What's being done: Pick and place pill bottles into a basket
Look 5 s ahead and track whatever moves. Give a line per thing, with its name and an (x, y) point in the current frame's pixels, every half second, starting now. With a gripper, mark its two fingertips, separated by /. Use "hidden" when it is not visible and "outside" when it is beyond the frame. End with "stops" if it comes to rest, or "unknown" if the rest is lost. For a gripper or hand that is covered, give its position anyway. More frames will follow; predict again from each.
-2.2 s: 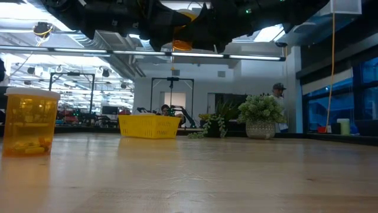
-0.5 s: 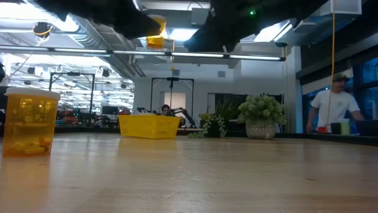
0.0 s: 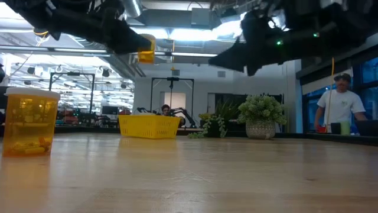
amber pill bottle with white cap: (146, 49) (152, 70) (156, 87) (159, 102) (159, 106) (159, 109) (159, 113) (160, 115) (162, 116) (163, 117) (163, 121)
robot's left gripper: (151, 48)/(151, 44) (156, 69)/(158, 65) (160, 86)/(164, 83) (161, 103)/(165, 100) (161, 102)/(166, 99) (161, 105)/(167, 103) (160, 110)/(165, 109) (163, 108)/(169, 107) (161, 113)/(167, 113) (163, 115)/(170, 115) (163, 116)/(170, 115)
robot's right gripper: (207, 62)/(207, 63) (215, 58)/(215, 58) stops

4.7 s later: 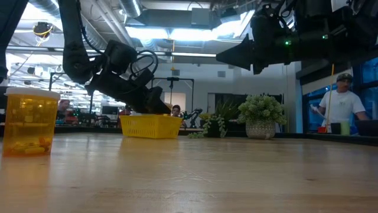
robot's left gripper: (163, 115)/(170, 115) (163, 116)/(171, 115) (164, 105)/(172, 104) (170, 81)/(175, 79) (157, 60)/(158, 57) (132, 57)/(131, 56) (108, 57)/(108, 57) (97, 37)/(97, 37) outside outside outside
robot's right gripper: (215, 58)/(215, 58) (215, 58)/(215, 58) (215, 58)/(215, 58) (215, 58)/(215, 58) (215, 59)/(215, 59) (215, 59)/(215, 60) (215, 64)/(216, 64) (212, 62)/(212, 62) (207, 44)/(207, 44) (211, 42)/(212, 43) (214, 39)/(214, 40)

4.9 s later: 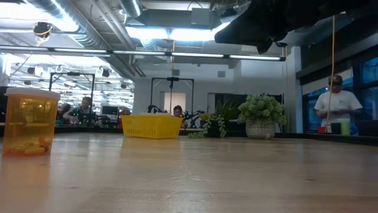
amber pill bottle with capsules: (30, 122) (30, 122) (30, 122) (30, 122) (31, 122) (31, 122) (30, 101) (37, 45) (55, 6) (86, 19) (119, 38)
robot's left gripper: outside outside (18, 89)/outside (43, 124)/(21, 121) (53, 119)/(36, 116) (54, 122)/(42, 121) (55, 116)/(39, 114) (63, 38)/(42, 18) outside (102, 28)/(93, 15) (129, 39)/(126, 32)

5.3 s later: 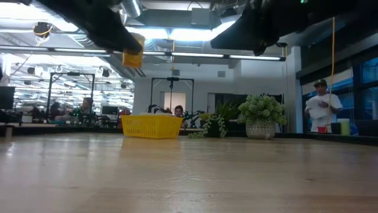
amber pill bottle with capsules: (133, 50) (141, 63) (139, 78) (136, 91) (139, 102) (140, 108) (141, 113) (141, 114) (140, 124) stops
robot's left gripper: (138, 53)/(140, 50) (145, 63)/(150, 61) (141, 77)/(147, 76) (139, 92)/(144, 91) (141, 104)/(146, 103) (142, 110)/(147, 109) (142, 112)/(148, 112) (142, 113)/(148, 113) (142, 113)/(148, 113) (144, 106)/(150, 106) (147, 85)/(151, 84)
robot's right gripper: (210, 45)/(210, 45) (203, 60)/(204, 60) (202, 68)/(202, 69) stops

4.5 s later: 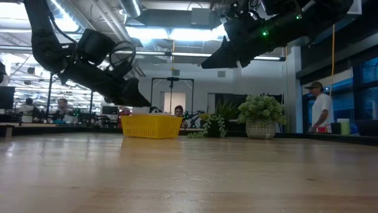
robot's left gripper: (144, 106)/(150, 106) (147, 85)/(151, 84) (140, 75)/(139, 74) (109, 65)/(109, 65) (85, 55)/(85, 55) (71, 49)/(71, 49) (71, 49)/(70, 49) (76, 51)/(75, 50) stops
robot's right gripper: (201, 66)/(201, 67) (201, 67)/(201, 67) (204, 46)/(205, 46) (231, 47)/(230, 47) outside outside outside outside outside outside outside

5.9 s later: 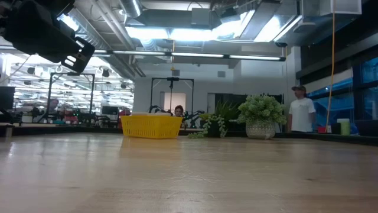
amber pill bottle with white cap: hidden hidden hidden hidden hidden hidden hidden hidden (192, 14) (197, 31) (193, 34)
robot's left gripper: (76, 51)/(75, 51) (76, 51)/(75, 51) (78, 52)/(78, 52) (79, 52)/(79, 52) (74, 51)/(73, 50) (50, 42)/(49, 41) (56, 18)/(55, 17) (58, 18)/(57, 17) (105, 32)/(104, 31) (129, 36)/(127, 33) (133, 35)/(127, 23)
robot's right gripper: outside outside outside outside outside outside outside/(63, 19) outside/(130, 24) (179, 12)/(184, 29) (179, 46)/(181, 57) (179, 30)/(179, 42)

